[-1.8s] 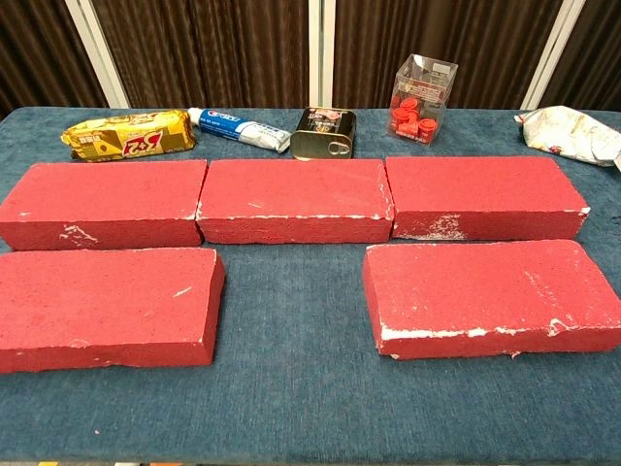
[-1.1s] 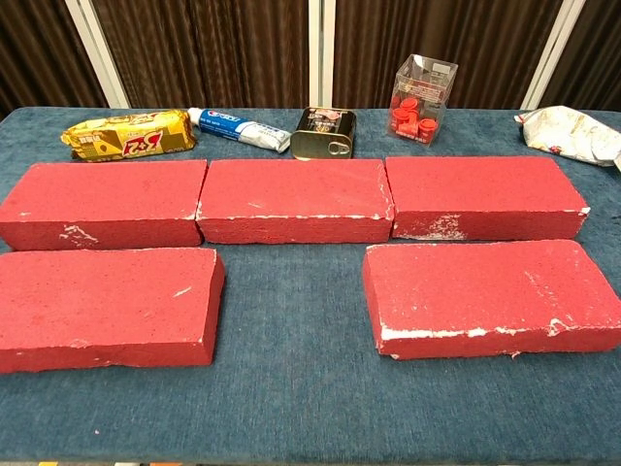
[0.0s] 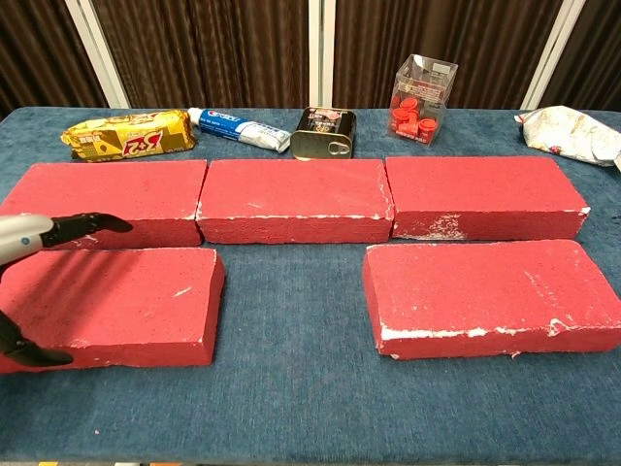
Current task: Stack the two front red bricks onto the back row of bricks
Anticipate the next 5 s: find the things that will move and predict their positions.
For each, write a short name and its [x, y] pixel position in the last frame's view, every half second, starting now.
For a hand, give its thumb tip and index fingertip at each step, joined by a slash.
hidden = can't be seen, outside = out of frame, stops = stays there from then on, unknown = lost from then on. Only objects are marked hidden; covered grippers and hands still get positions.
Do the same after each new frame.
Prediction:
red brick with small scratch: [97, 308] [97, 308] [97, 310] [96, 301] [97, 238] [120, 154] [156, 159] [160, 171] [162, 170] [164, 174] [166, 175]
left robot hand: [73, 359]/[133, 228] [71, 365]/[136, 244] [76, 365]/[141, 245] [72, 355]/[138, 229] [73, 286]/[134, 164] [107, 190]/[157, 88] [153, 186]/[198, 103] [160, 194]/[199, 118] [161, 195]/[201, 118] [163, 198]/[204, 122] [165, 199]/[206, 123]

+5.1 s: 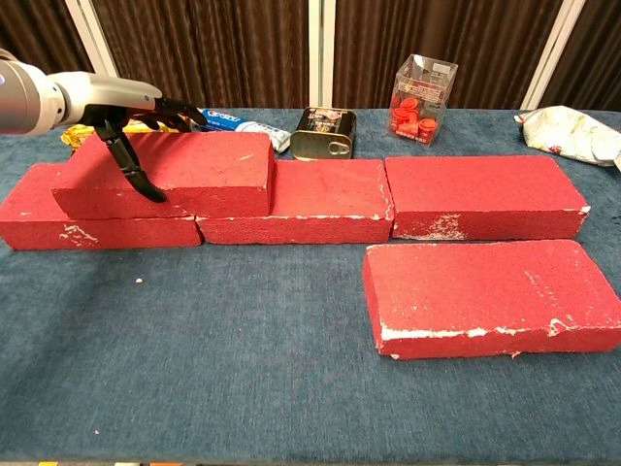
red brick with chipped white edge: [493, 298] [493, 298] [493, 298] [493, 298] [493, 298] [493, 298] [493, 298] [491, 297] [489, 293] [491, 229] [440, 144]
left robot hand: [166, 199]/[207, 123] [163, 204]/[208, 131] [166, 194]/[212, 116] [78, 128]/[115, 23] outside outside outside outside outside outside outside
right robot hand: outside outside outside outside [619, 296]/[537, 172] [569, 336]/[483, 216] [524, 345]/[445, 230] [499, 350]/[425, 237] [491, 346]/[421, 231] [492, 284]/[427, 162] [443, 190]/[381, 80]

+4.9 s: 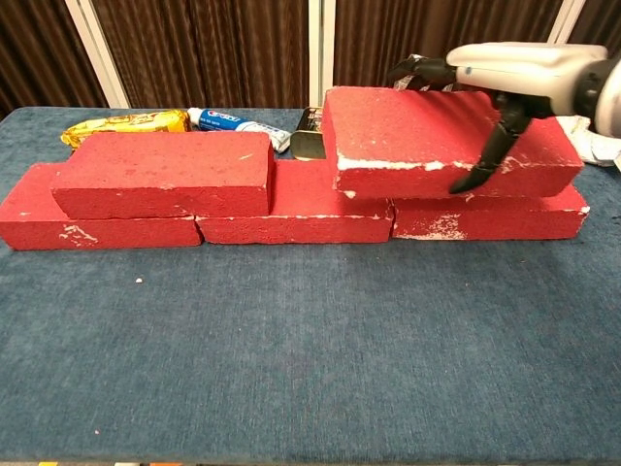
red brick with chipped white edge: [447, 143] [412, 148] [392, 157] [387, 161] [383, 165] [377, 168] [373, 168] [370, 170] stops
right robot hand: [450, 190]/[387, 78] [412, 187]/[354, 89] [388, 192]/[337, 101] [383, 196]/[333, 106] [378, 199]/[330, 111] [372, 203]/[325, 116] [367, 203]/[322, 117] [364, 204]/[320, 118] [362, 206]/[318, 121] [364, 205]/[319, 120] [400, 192]/[346, 89]

